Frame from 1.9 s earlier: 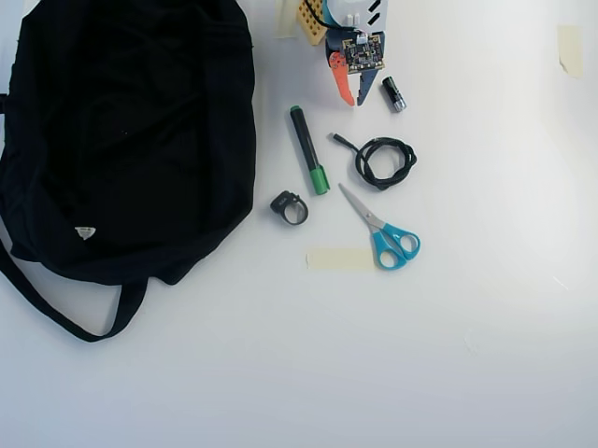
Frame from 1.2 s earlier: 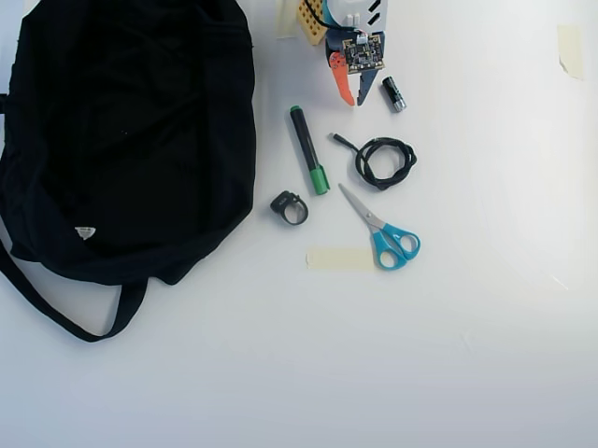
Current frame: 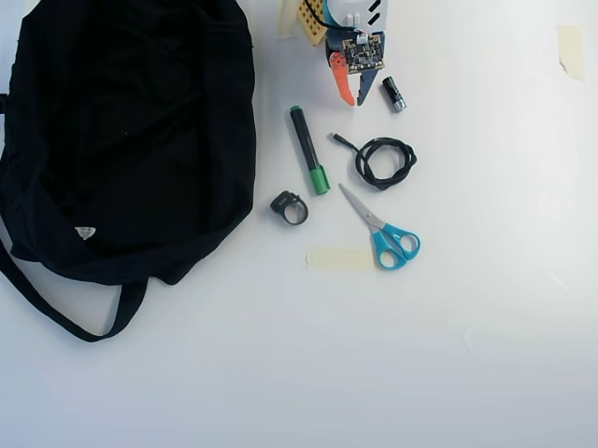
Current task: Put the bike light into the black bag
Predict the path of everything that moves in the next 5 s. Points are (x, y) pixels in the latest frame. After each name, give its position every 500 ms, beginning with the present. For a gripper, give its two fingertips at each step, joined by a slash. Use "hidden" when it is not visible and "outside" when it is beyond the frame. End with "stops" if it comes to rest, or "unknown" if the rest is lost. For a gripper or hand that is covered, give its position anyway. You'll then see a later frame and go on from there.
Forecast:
gripper: (358, 99)/(358, 100) (358, 100)/(358, 100) (381, 130)/(381, 130) (424, 167)/(424, 167) (416, 265)/(416, 265) (384, 272)/(384, 272) (374, 274)/(374, 274) (349, 226)/(349, 226) (335, 186)/(335, 186) (329, 186)/(329, 186) (312, 191)/(312, 191)

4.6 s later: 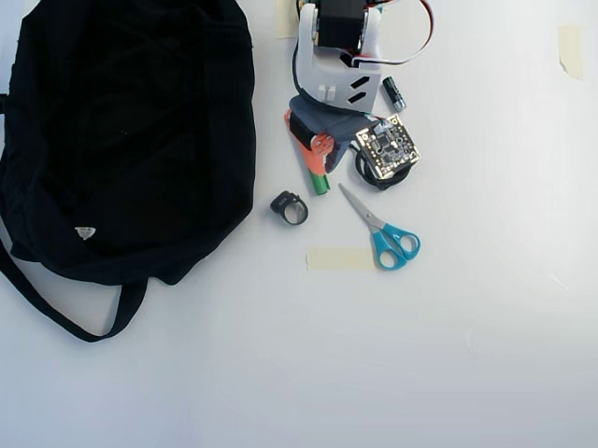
gripper: (327, 186)/(327, 186) (310, 196)/(310, 196) (306, 213)/(296, 227) (305, 220)/(295, 235) (306, 222)/(295, 238) (306, 222)/(292, 245) (296, 223)/(280, 244) (289, 220)/(279, 232) (288, 221)/(288, 221) (295, 217)/(294, 217) (309, 209)/(309, 210)

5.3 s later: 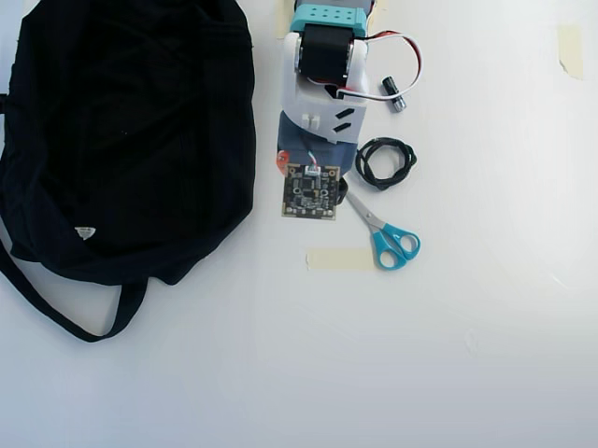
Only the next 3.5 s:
black bike light with ring mount: (328, 190) (257, 174) (157, 108) (139, 104) stops
gripper: (316, 206)/(315, 206) (252, 190)/(252, 190) (140, 121)/(140, 121) (114, 93)/(106, 89) (290, 139)/(285, 140) (362, 79)/(362, 79) (362, 121)/(362, 121) (350, 102)/(350, 102)

